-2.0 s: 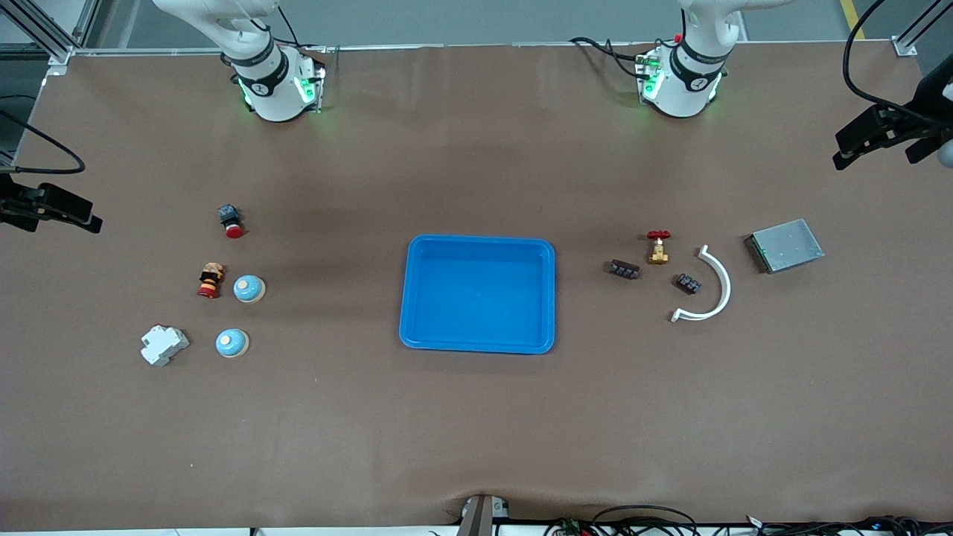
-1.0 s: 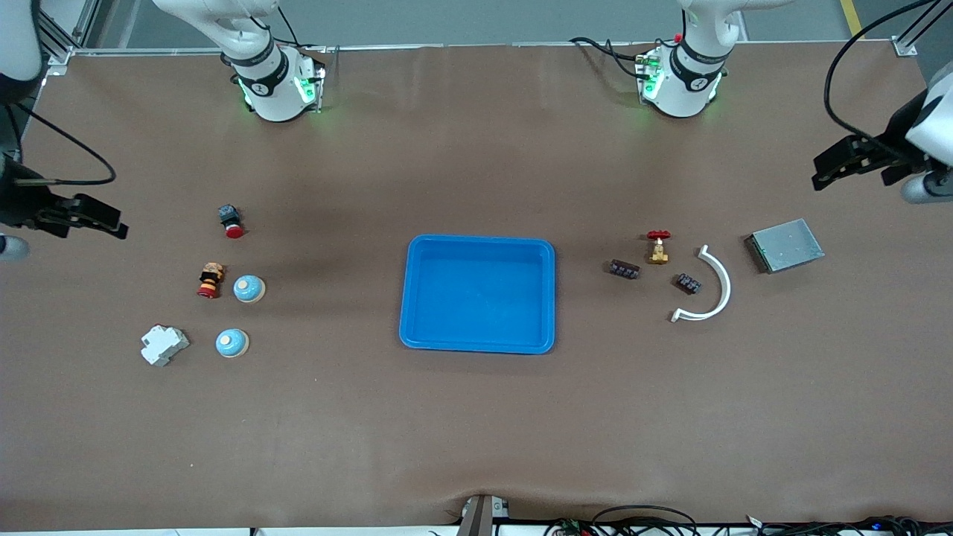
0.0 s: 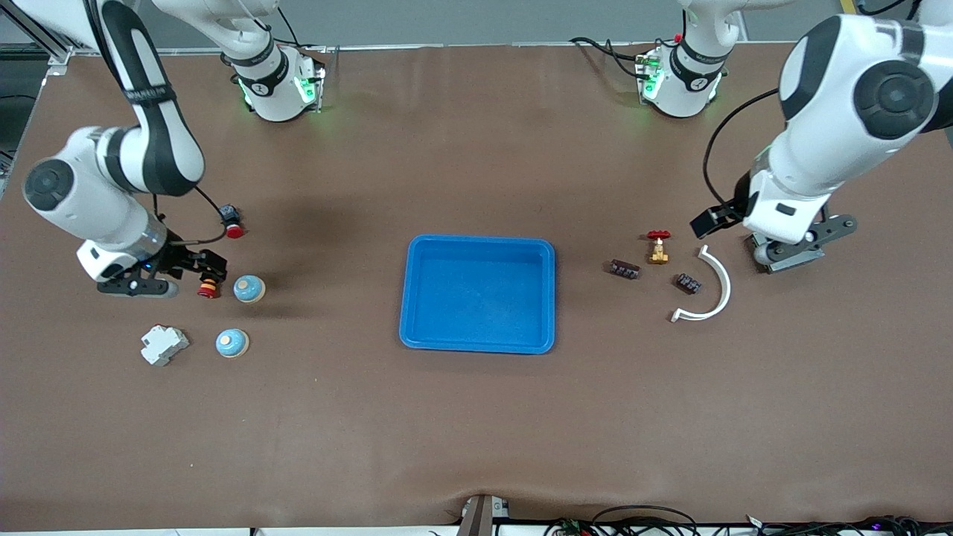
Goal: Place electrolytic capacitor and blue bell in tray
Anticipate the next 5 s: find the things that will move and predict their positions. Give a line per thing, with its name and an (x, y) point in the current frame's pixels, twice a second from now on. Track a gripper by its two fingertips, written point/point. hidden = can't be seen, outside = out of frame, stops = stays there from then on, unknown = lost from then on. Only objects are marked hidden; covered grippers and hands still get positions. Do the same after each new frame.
blue bell: (249, 289) (249, 289) (249, 289) (249, 289) (250, 287) (281, 282) (340, 277) (385, 280) (427, 284) (443, 280) (445, 280)
black electrolytic capacitor: (624, 270) (624, 270) (624, 270) (624, 270) (624, 270) (624, 270) (625, 268) (600, 272) (572, 277) (528, 278) (526, 278)
robot's left gripper: (700, 234)/(748, 215) (662, 243)/(702, 219) (631, 250)/(662, 220) (611, 265)/(630, 229) (622, 277)/(631, 239) (630, 282)/(635, 248) (624, 277)/(627, 258) (619, 287)/(621, 274) (579, 291)/(580, 277) (526, 289)/(528, 274) (525, 286)/(526, 272)
robot's right gripper: (183, 276)/(223, 277) (211, 295)/(248, 296) (226, 299)/(263, 299) (230, 295)/(266, 295) (239, 286)/(265, 287) (270, 280)/(297, 283) (328, 273)/(355, 281) (399, 275)/(423, 288) (426, 278)/(449, 291) (434, 271)/(458, 283) (438, 274)/(461, 286)

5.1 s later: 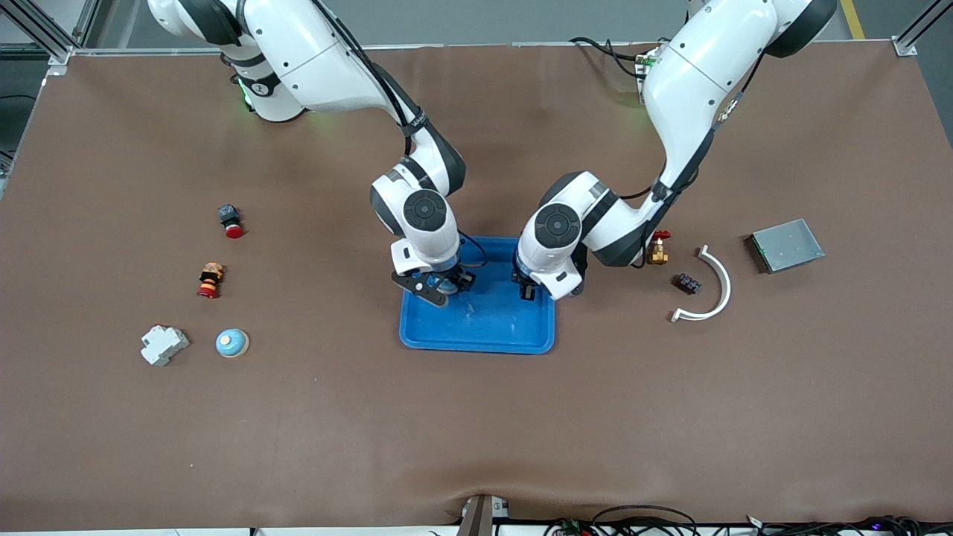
robot's left gripper: (524, 285)/(526, 272) (525, 299)/(527, 267) (596, 326)/(598, 286) (669, 327)/(680, 287) (689, 295)/(708, 260) (684, 290)/(701, 260) (688, 287)/(698, 269) (692, 291)/(698, 279) (685, 314)/(692, 302) (631, 330)/(638, 317) (564, 327)/(569, 314)
robot's right gripper: (438, 275)/(461, 286) (437, 270)/(469, 286) (439, 266)/(472, 284) (386, 290)/(425, 304) (313, 298)/(356, 304) (244, 311)/(287, 309) (205, 323)/(247, 319) (209, 337)/(249, 332) (207, 345)/(246, 340) (214, 349)/(253, 343) (213, 351)/(253, 345)

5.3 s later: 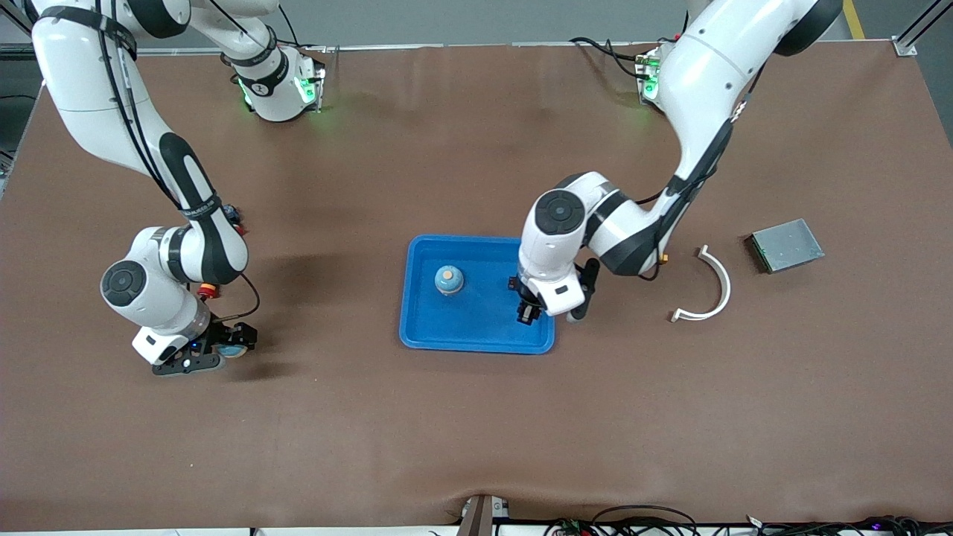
blue bell: (232, 344) (232, 345) (238, 344) (281, 342) (332, 335) (382, 321) (404, 318) (425, 314) (438, 313) stops
robot's left gripper: (528, 318)/(533, 305) (525, 322)/(529, 309) (521, 337)/(530, 309) (565, 375)/(577, 334) (635, 369)/(660, 329) (742, 334)/(784, 302) (803, 272)/(860, 251) (839, 199)/(903, 183) (850, 177)/(914, 164) stops
robot's right gripper: (211, 352)/(251, 346) (210, 350)/(246, 345) (225, 349)/(251, 345) (271, 346)/(297, 344) (322, 336)/(349, 339) (372, 317)/(398, 325) (406, 309)/(430, 319) (423, 302)/(447, 314) (427, 306)/(450, 318) stops

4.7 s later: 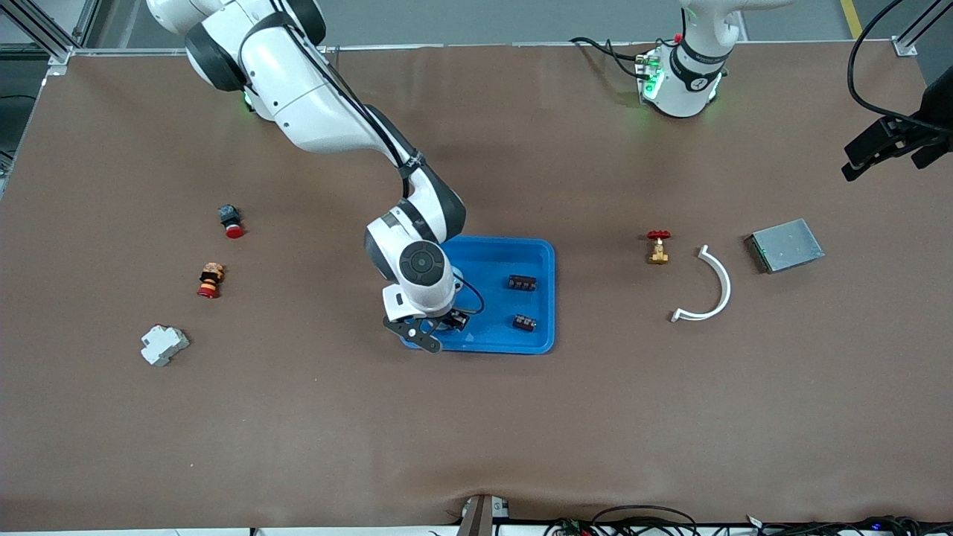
robot's left gripper: (849, 176)/(914, 164) (857, 178)/(924, 166) (851, 181)/(917, 170) (849, 177)/(916, 166) (850, 176)/(916, 165) (842, 179)/(907, 168) (830, 177)/(895, 168) stops
robot's right gripper: (429, 312)/(452, 324) (429, 312)/(453, 325) (421, 308)/(455, 326) (413, 287)/(450, 305) (353, 306)/(396, 322) (251, 335)/(298, 339) (187, 331)/(235, 329) (132, 317)/(183, 313) (112, 294)/(166, 290) (99, 278)/(155, 276) (89, 266)/(147, 265)

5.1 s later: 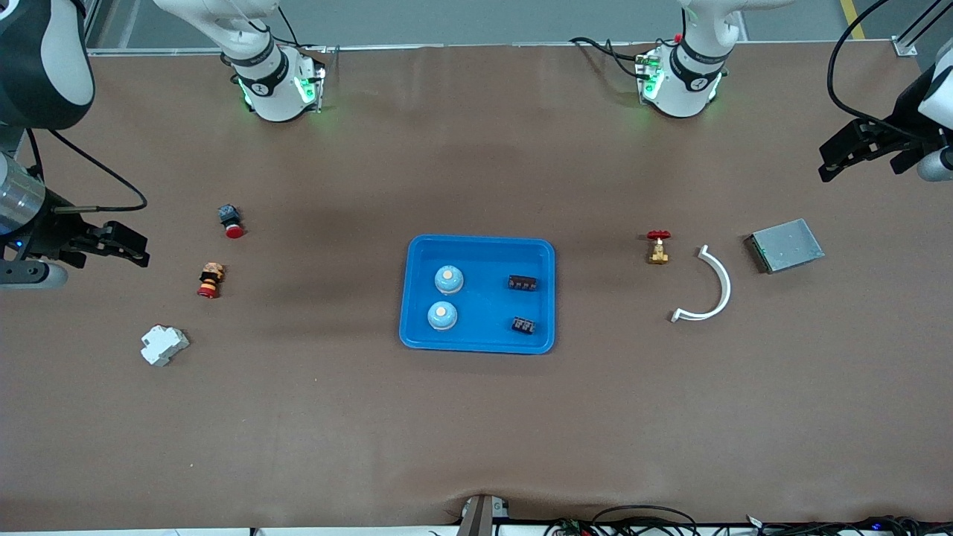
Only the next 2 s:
robot's right gripper: (87, 263)/(145, 262) (69, 250)/(129, 251) (82, 239)/(137, 241) (74, 231)/(128, 235) (71, 227)/(125, 231)

